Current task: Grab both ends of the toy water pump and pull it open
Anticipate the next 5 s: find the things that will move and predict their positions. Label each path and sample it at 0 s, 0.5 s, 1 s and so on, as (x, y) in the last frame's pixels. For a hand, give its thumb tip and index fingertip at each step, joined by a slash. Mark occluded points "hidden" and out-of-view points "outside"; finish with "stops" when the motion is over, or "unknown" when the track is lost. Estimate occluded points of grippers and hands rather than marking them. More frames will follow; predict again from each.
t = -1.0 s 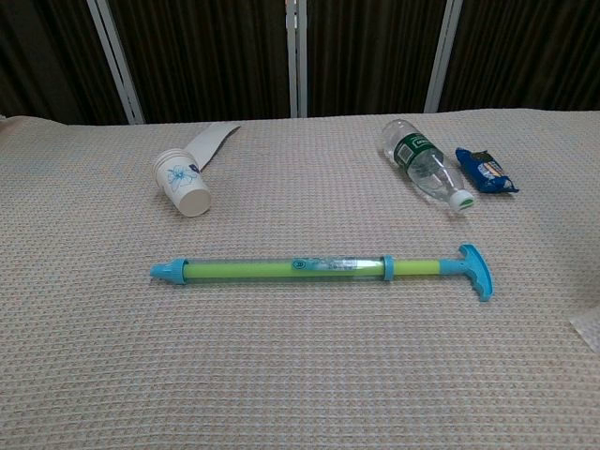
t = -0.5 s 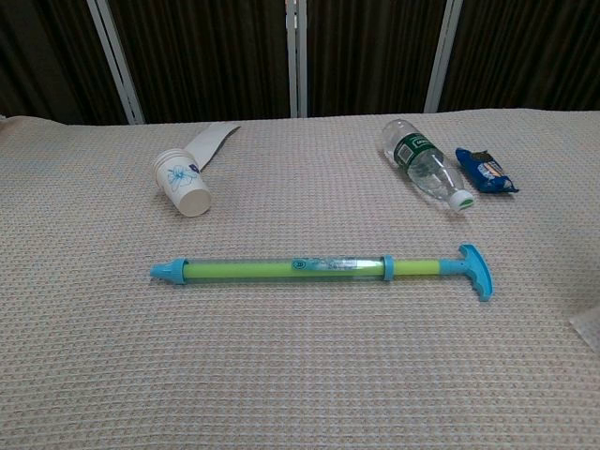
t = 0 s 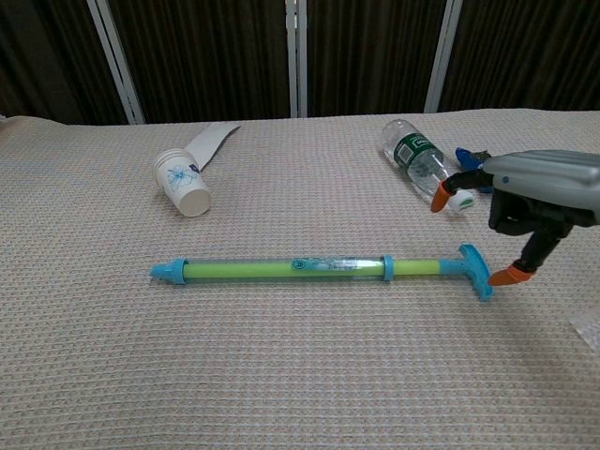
green and blue toy water pump: (324, 269) (324, 269) (324, 269) (324, 268) (324, 266) (323, 262) (324, 261) (327, 260) (328, 259) (325, 242) (328, 223)
left robot hand: outside outside outside outside outside (139, 266)/(166, 214) (193, 281)/(216, 237) (203, 278)/(220, 248) (208, 279)/(222, 256) (199, 262)/(209, 241) (146, 251)/(154, 232)
right robot hand: (489, 281)/(434, 210) (437, 273)/(415, 243) (448, 278)/(435, 256) (448, 278)/(438, 258) (446, 273)/(439, 256) (445, 268)/(439, 250) (446, 266)/(439, 248) (449, 263)/(442, 247) (450, 262)/(444, 245) (459, 247)/(455, 229) (503, 219)/(499, 202)

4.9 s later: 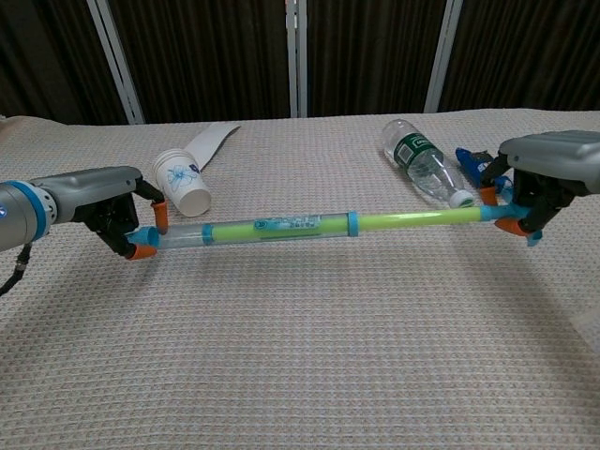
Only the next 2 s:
green and blue toy water pump: (328, 225) (326, 215) (317, 210) (330, 233) (341, 259)
left robot hand: (155, 251)/(163, 233) (112, 249)/(119, 232) (74, 247)/(82, 228) (55, 230)/(72, 195) (20, 140)/(20, 90)
right robot hand: (496, 223)/(492, 206) (533, 203)/(529, 187) (550, 199)/(545, 182) (571, 201)/(530, 128) (598, 117)/(583, 66)

